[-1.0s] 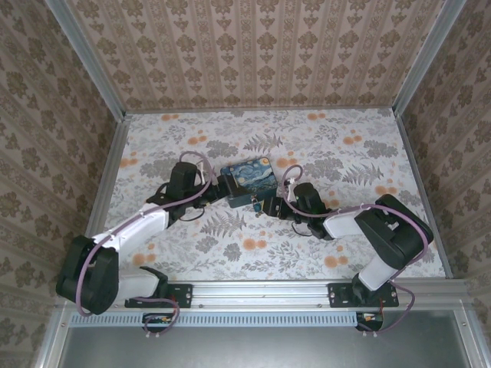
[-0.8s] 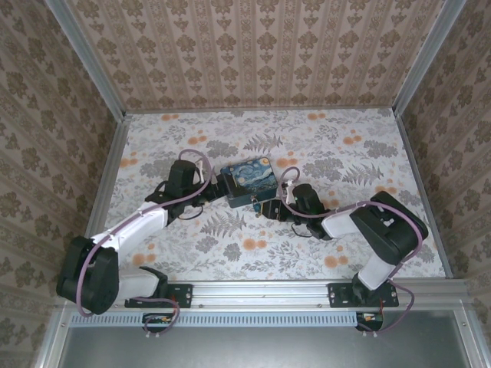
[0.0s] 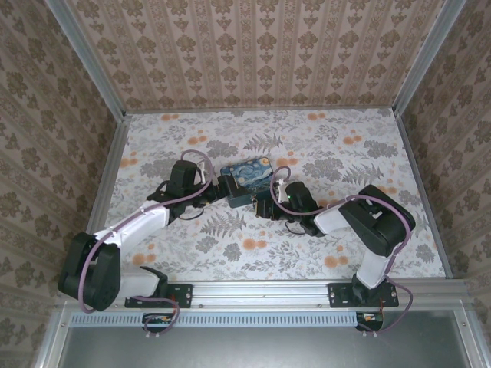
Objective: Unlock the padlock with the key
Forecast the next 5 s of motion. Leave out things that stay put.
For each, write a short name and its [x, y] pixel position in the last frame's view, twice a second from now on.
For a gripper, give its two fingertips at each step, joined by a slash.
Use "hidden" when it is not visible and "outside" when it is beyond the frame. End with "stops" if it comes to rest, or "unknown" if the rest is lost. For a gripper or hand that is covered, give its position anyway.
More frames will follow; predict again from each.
small blue padlock: [255, 205] [255, 205] [255, 205] [259, 205] [261, 204] [264, 202] [267, 199] [270, 195] [274, 188] [281, 183] [286, 188]
small metal key: [257, 215] [257, 215] [255, 215] [257, 215] [258, 215] [259, 213] [261, 208] [264, 203] [269, 196] [277, 191] [282, 196]
robot's left gripper: [216, 194]/[235, 185] [217, 194]/[235, 186] [217, 194]/[235, 186] [217, 188]/[241, 187] [217, 191]/[243, 196] [218, 189]/[244, 195] [221, 187]/[247, 194] [224, 186]/[250, 192] [227, 184]/[252, 190] stops
robot's right gripper: [255, 207]/[263, 207] [255, 207]/[260, 207] [258, 209]/[258, 209] [261, 208]/[262, 208] [264, 208]/[264, 208] [265, 205]/[265, 206] [268, 201]/[268, 201] [272, 194]/[272, 195] [276, 191]/[276, 191] [282, 181]/[282, 181] [291, 189]/[291, 189]

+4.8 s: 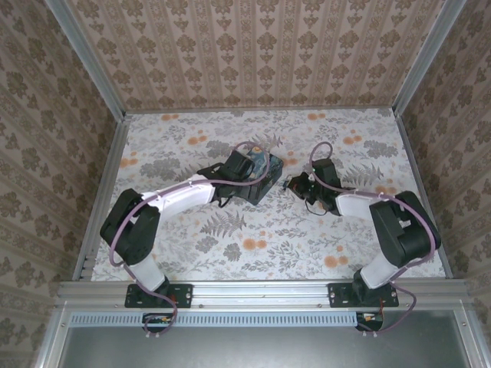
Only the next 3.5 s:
small blue padlock: [287, 182] [285, 197] [248, 233] [253, 225] [257, 224] stops
small metal key: [283, 190] [282, 205] [247, 245] [249, 238] [250, 234] stops
robot's left gripper: [228, 182]/[254, 188] [223, 181]/[248, 187] [215, 168]/[242, 172] [207, 179]/[234, 182] [194, 179]/[221, 179] [149, 170]/[179, 166] [135, 177]/[163, 173] [141, 177]/[168, 174]
robot's right gripper: [289, 185]/[289, 185] [288, 199]/[288, 199] [252, 236]/[252, 236] [254, 227]/[259, 229] [281, 199]/[298, 209] [333, 162]/[354, 176] [347, 159]/[373, 171] [344, 161]/[372, 168]

